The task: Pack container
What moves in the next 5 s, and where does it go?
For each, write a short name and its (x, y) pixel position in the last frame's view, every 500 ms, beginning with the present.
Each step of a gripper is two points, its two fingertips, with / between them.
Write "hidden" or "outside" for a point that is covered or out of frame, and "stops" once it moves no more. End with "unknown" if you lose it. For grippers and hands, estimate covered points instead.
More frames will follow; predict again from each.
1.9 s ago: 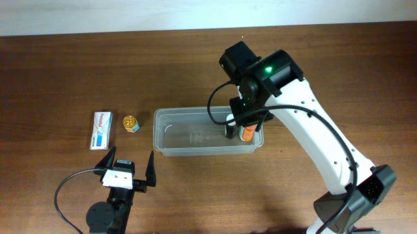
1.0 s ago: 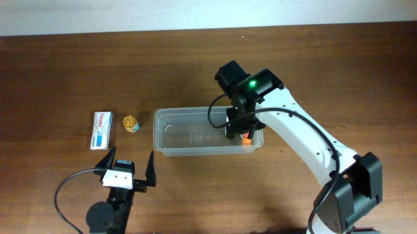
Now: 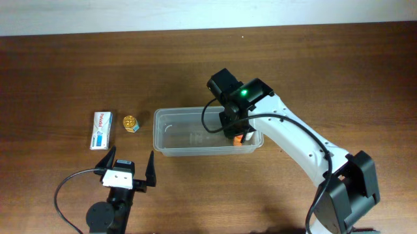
robot's left gripper: (113, 148)/(149, 152) (113, 148)/(149, 152) (113, 148)/(149, 152) (113, 148)/(149, 152) (113, 148)/(149, 152) (113, 148)/(149, 152) (113, 148)/(149, 152) (113, 148)/(149, 152) (113, 148)/(149, 152) (100, 137)/(139, 141) (72, 111)/(113, 109)
robot's right gripper: (237, 128)/(243, 127) (237, 128)/(244, 126) (237, 128)/(244, 126) (237, 127)/(244, 126) (237, 128)/(244, 127) (236, 133)/(250, 131) (235, 127)/(249, 125) (231, 98)/(258, 94) (316, 77)/(355, 89) (339, 77)/(377, 94) (339, 77)/(377, 94)

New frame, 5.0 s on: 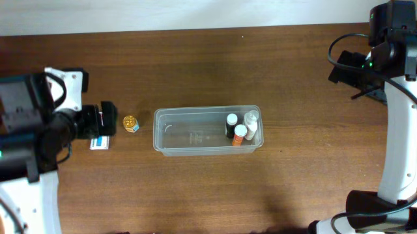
robot's left gripper: (72, 111)/(113, 109) (65, 120)/(101, 113) (71, 125)/(103, 118) (82, 140)/(110, 134) (83, 135)/(109, 131) (85, 132)/(105, 129) (85, 130)/(102, 125) (88, 89)/(106, 85) (73, 108)/(96, 104) (87, 129)/(109, 125) (91, 135)/(111, 132)

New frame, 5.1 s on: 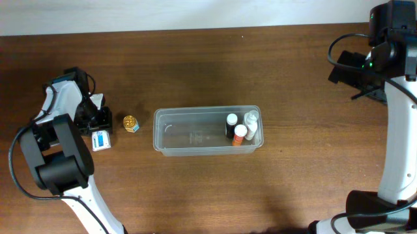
white and blue Panadol box: (99, 131) (100, 131) (111, 104) (132, 92) (165, 115) (184, 131) (189, 133) (190, 135) (190, 137) (190, 136) (193, 139)
robot's left gripper: (92, 135)/(110, 132) (97, 137)/(108, 134) (93, 105)/(104, 101) (142, 87)/(153, 90) (181, 102)/(190, 110) (180, 129)/(188, 136) (186, 130)/(190, 138) (189, 133)/(191, 142) stops

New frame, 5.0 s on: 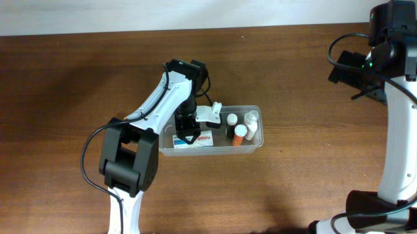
small jar with gold lid: hidden hidden hidden (131, 124) (131, 124) (131, 124) (132, 124) (132, 124) (132, 124) (127, 116) (129, 104)
robot's left gripper: (189, 130)/(191, 143) (188, 94)/(198, 122) (115, 68)/(148, 73) (102, 97)/(135, 92) (112, 119)/(142, 114) (124, 128)/(142, 124) (125, 127)/(138, 123) (123, 126)/(137, 122) (125, 130)/(139, 126) (125, 130)/(136, 127) (122, 105)/(134, 103)

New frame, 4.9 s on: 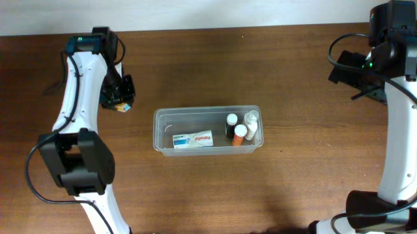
small jar with gold lid: (121, 104) (160, 104) (188, 120) (187, 123) (187, 127) stops
robot's left gripper: (117, 108)/(129, 105) (156, 106)/(169, 106) (184, 121)/(195, 122) (182, 129)/(193, 128) (182, 130)/(193, 130) (181, 131)/(192, 131) (181, 131)/(193, 131) (180, 130)/(193, 130) (182, 120)/(196, 120) (157, 106)/(191, 106) (130, 137)/(172, 137)

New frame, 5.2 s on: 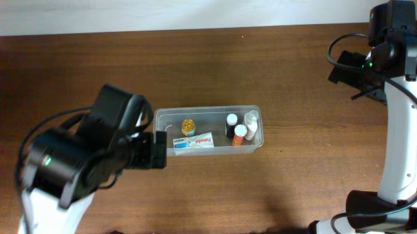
robot's left gripper: (119, 146)/(163, 146) (110, 117)/(152, 114) (111, 138)/(146, 134) (114, 140)/(149, 143) (113, 144)/(147, 147) (114, 149)/(148, 151) stops
robot's right gripper: (339, 77)/(377, 94) (339, 77)/(377, 94) (339, 77)/(377, 94) (339, 77)/(377, 94) (339, 77)/(377, 94) (339, 77)/(377, 94) (339, 77)/(377, 94) (339, 77)/(377, 94) (336, 71)/(379, 87) (324, 80)/(366, 88) (308, 122)/(346, 121)

